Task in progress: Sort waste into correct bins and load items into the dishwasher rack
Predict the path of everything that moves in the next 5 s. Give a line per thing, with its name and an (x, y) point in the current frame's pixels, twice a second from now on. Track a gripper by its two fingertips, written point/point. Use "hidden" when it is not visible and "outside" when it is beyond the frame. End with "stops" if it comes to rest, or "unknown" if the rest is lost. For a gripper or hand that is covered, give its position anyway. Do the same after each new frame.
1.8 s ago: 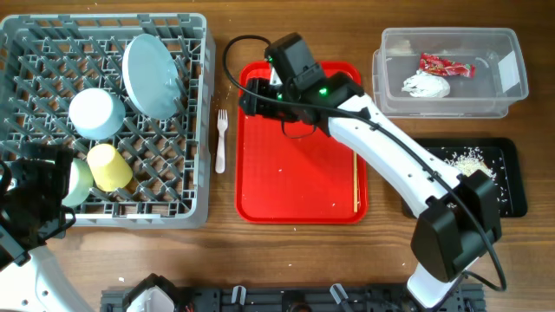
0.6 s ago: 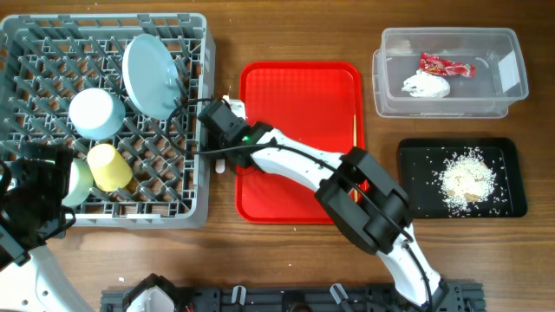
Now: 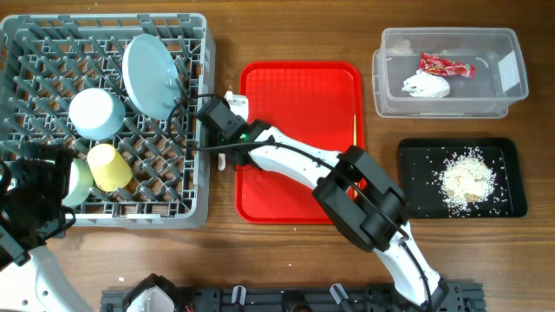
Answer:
white plastic fork: (223, 139) (236, 117) (205, 144) (194, 152) stops
wooden chopstick: (355, 164) (358, 164) (358, 164) (358, 164) (358, 164) (358, 164) (355, 164) (332, 149) (236, 128) (183, 149) (185, 155)
robot's right gripper: (223, 137)/(224, 137) (237, 113)/(238, 114) (173, 133)/(175, 133) (173, 129)/(209, 133) (326, 118)/(347, 122) (348, 158)/(369, 159) (346, 156)/(361, 156) (347, 162)/(348, 162) (225, 108)/(226, 108) (175, 139)/(197, 144) (295, 97)/(328, 107)

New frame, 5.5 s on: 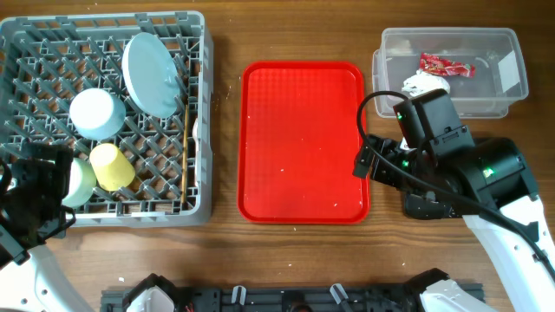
robot's left gripper: (60, 201)/(66, 148) (60, 201)/(66, 148) (60, 201)/(66, 148) (60, 201)/(66, 148) (60, 201)/(66, 148) (60, 201)/(66, 148) (60, 201)/(66, 148) (68, 201)/(85, 151) (153, 162)/(188, 151) (159, 166)/(196, 163) (153, 166)/(193, 165)
robot's right gripper: (357, 159)/(405, 175) (355, 159)/(402, 174) (362, 158)/(401, 158) (381, 162)/(419, 157) (389, 162)/(434, 156) (399, 158)/(446, 157) stops

